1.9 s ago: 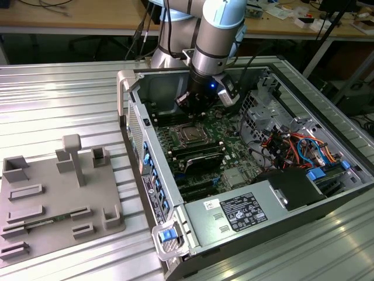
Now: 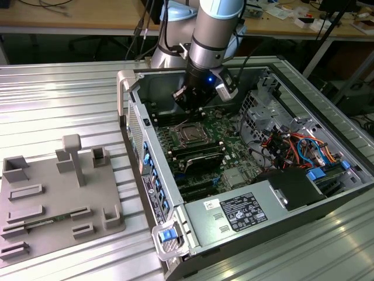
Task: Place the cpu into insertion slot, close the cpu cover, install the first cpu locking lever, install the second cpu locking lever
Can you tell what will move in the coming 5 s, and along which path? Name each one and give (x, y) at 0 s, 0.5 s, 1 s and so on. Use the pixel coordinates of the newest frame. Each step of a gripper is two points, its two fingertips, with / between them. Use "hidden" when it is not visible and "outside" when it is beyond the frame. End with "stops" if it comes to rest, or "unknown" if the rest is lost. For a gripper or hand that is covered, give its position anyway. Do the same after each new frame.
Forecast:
gripper: (191, 115)/(191, 115) (190, 114)/(190, 114) (190, 112)/(190, 112) (189, 110)/(189, 110) (188, 108)/(188, 108) (187, 110)/(187, 110) (187, 111)/(187, 111) stops

